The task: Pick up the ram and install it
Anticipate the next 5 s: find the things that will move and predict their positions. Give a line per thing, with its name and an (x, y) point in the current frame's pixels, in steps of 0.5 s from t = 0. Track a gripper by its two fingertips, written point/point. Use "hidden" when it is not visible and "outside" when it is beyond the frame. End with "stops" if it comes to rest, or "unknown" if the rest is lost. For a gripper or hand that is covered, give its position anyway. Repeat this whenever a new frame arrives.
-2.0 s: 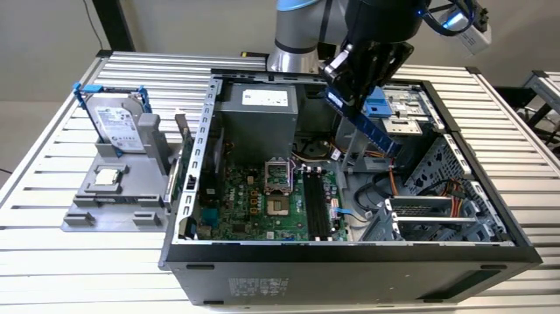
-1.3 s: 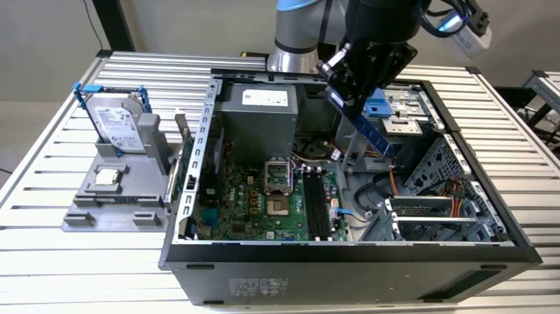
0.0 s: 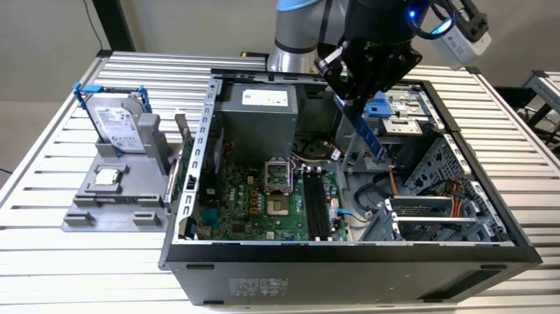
blue RAM stick: (360, 127) (359, 128) (358, 129) (358, 131) (357, 134) (356, 136) (356, 137) (355, 138) (354, 140) stops
gripper: (352, 116)/(352, 116) (353, 116)/(353, 116) (352, 116)/(352, 116) (352, 119)/(352, 119) (351, 122)/(351, 122) (351, 125)/(351, 125) (350, 125)/(350, 125) (350, 127)/(350, 127) stops

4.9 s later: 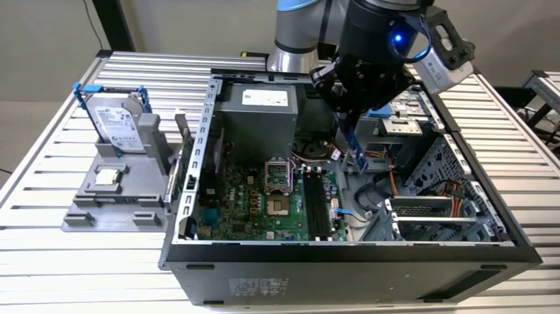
blue RAM stick: (351, 142) (351, 143) (350, 144) (350, 145) (350, 146) (350, 147) (350, 148) (348, 151) (347, 155) (345, 159) (344, 162)
gripper: (346, 128)/(346, 128) (346, 129)/(346, 129) (346, 130)/(346, 130) (347, 132)/(347, 132) (348, 133)/(348, 133) (348, 133)/(348, 133) (347, 136)/(347, 136) (345, 140)/(345, 140) (344, 144)/(344, 144) (343, 147)/(343, 147) (342, 150)/(342, 150)

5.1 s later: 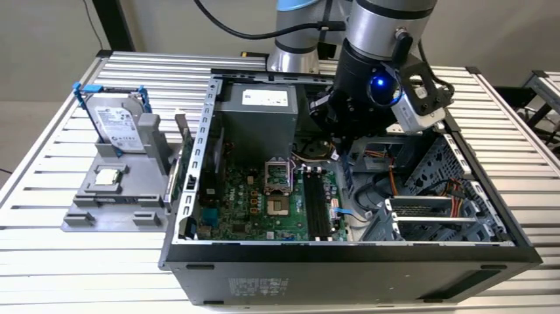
blue RAM stick: (344, 163) (342, 167) (341, 171) (340, 173) (339, 175) (338, 177) (337, 180) (336, 183) (334, 186) stops
gripper: (342, 151)/(342, 151) (341, 155)/(341, 155) (340, 157)/(340, 157) (340, 157)/(340, 157) (338, 161)/(338, 161) (337, 164)/(337, 164) (336, 168)/(336, 168) (335, 171)/(335, 171) (334, 174)/(334, 174) stops

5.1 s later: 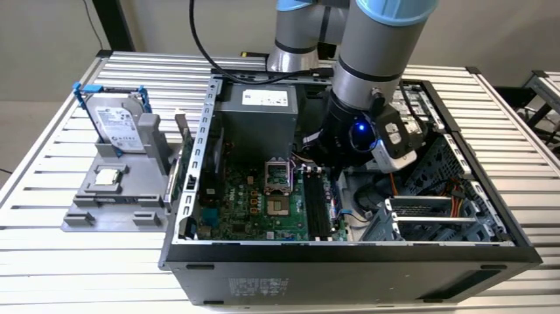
blue RAM stick: (333, 189) (333, 191) (332, 193) (331, 194) (330, 196) (329, 198) (329, 199) stops
gripper: (333, 177)/(333, 177) (332, 179)/(332, 179) (331, 180)/(331, 180) (330, 182)/(330, 182) (329, 183)/(329, 183) (329, 185)/(329, 185) (329, 187)/(329, 187) stops

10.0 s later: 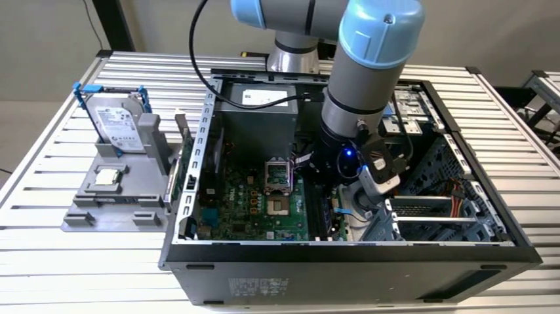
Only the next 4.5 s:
gripper: (324, 193)/(324, 193) (324, 193)/(324, 193) (349, 190)/(302, 189) (351, 184)/(304, 184) (355, 177)/(305, 176) (357, 171)/(307, 171) (331, 175)/(331, 175) stops

